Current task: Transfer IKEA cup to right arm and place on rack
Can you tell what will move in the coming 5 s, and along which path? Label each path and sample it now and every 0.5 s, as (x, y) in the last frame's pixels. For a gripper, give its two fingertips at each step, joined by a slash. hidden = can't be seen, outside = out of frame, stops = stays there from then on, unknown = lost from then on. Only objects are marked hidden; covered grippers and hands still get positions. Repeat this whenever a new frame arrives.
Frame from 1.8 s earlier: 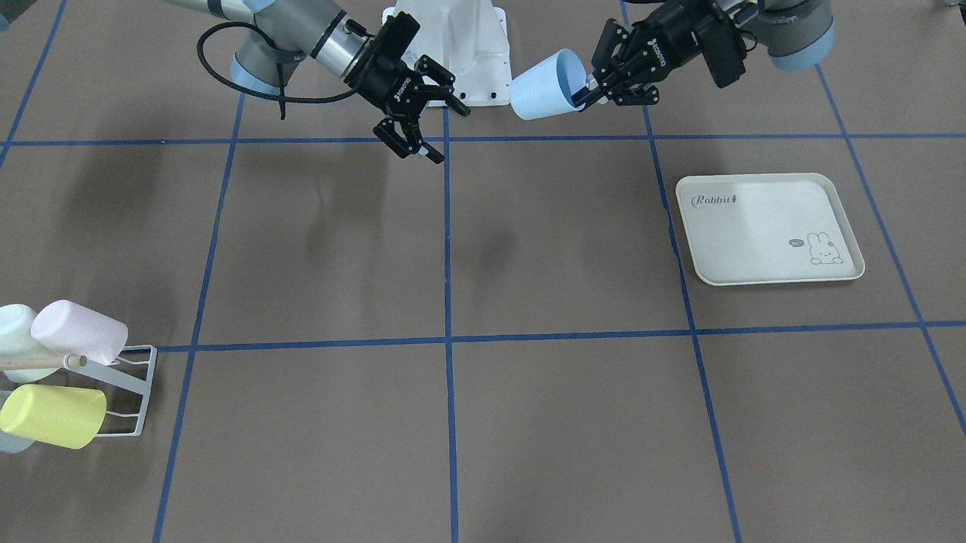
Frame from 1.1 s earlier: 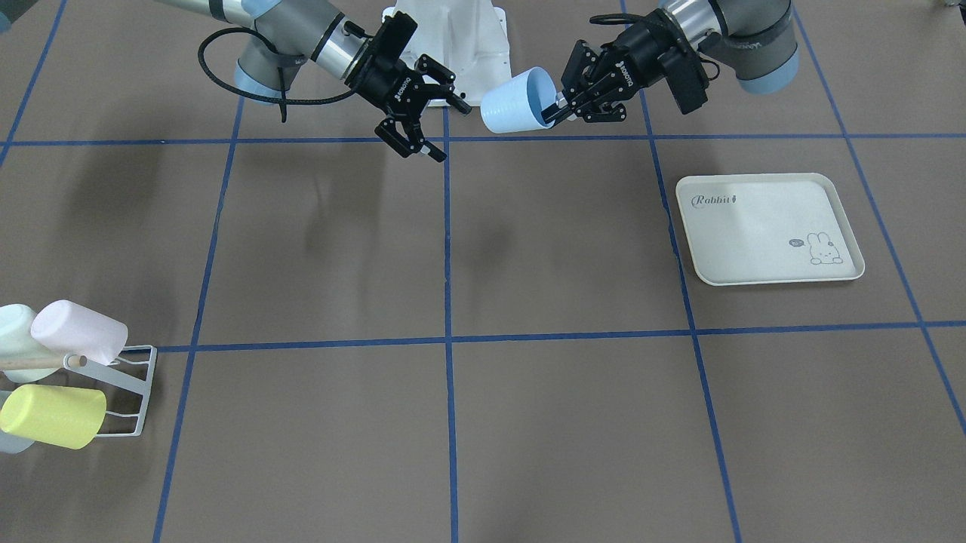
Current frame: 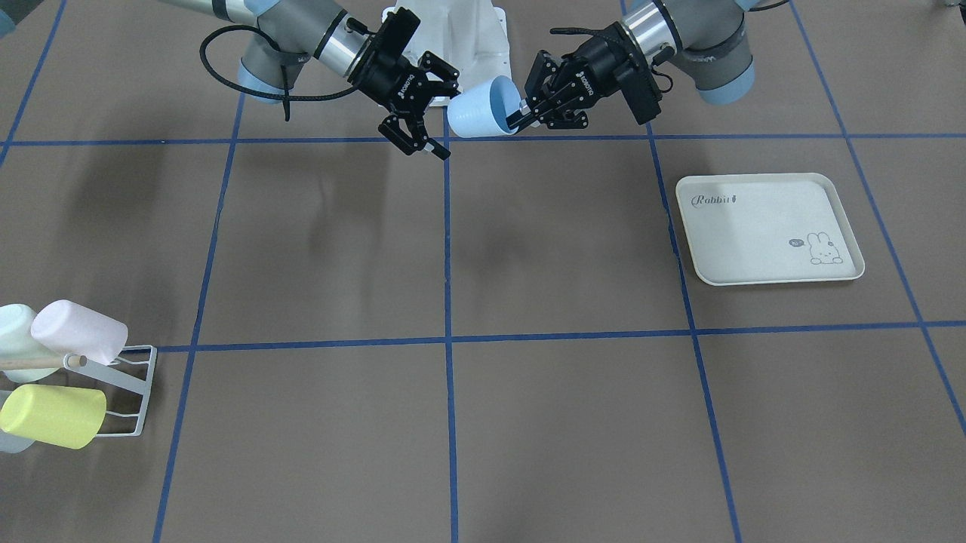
light blue cup: (483, 109) (480, 112) (477, 115) (475, 117) (472, 121) (466, 134) (460, 147) (448, 162) (372, 207) (256, 222) (91, 196)
robot's left gripper: (511, 129)/(510, 128) (508, 131)/(507, 130) (505, 134)/(504, 133) (501, 134)/(500, 133) (500, 135)/(499, 134) (500, 134)/(499, 133) (523, 149)/(500, 122) (613, 189)/(577, 155) (731, 218)/(684, 191) (823, 219)/(770, 191) (831, 220)/(778, 192)
robot's right gripper: (472, 111)/(449, 154) (474, 110)/(450, 153) (474, 110)/(450, 153) (475, 113)/(455, 150) (476, 109)/(456, 147) (476, 112)/(459, 145) (473, 111)/(457, 144) (455, 151)/(435, 182) (394, 206)/(369, 232) (264, 218)/(233, 240) (94, 181)/(58, 202)

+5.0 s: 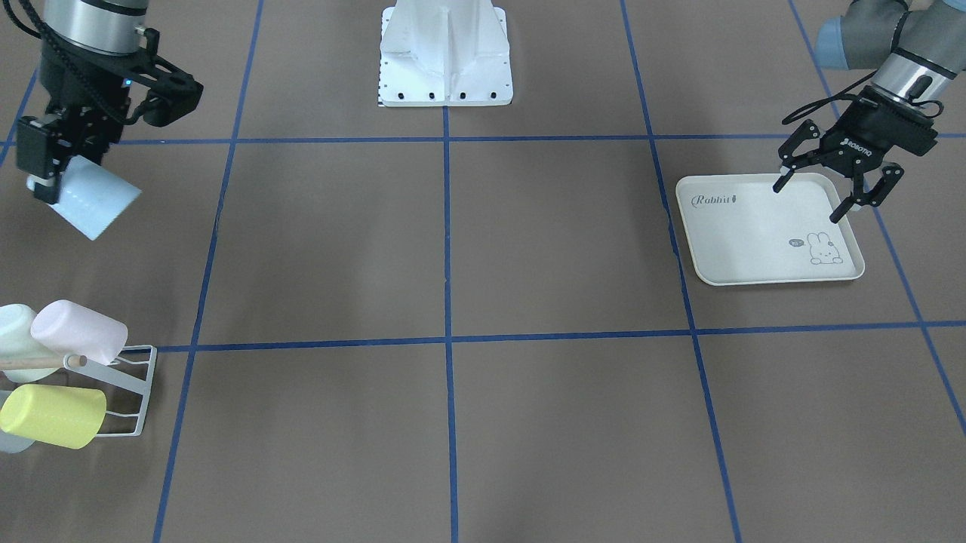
robot's right gripper: (100, 183)/(64, 203) outside outside outside outside outside outside outside outside outside outside

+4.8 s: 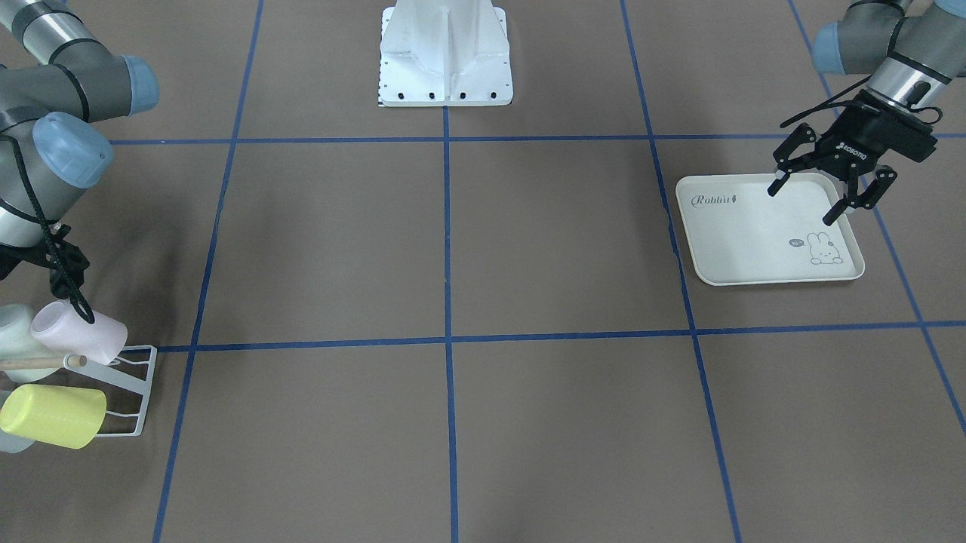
robot's left gripper: (825, 222)/(773, 195) (824, 222)/(773, 195) (824, 222)/(772, 195) (824, 222)/(773, 195) (825, 222)/(773, 195) (825, 222)/(773, 195) (831, 221)/(780, 196) (887, 216)/(838, 199) outside/(942, 190) outside outside

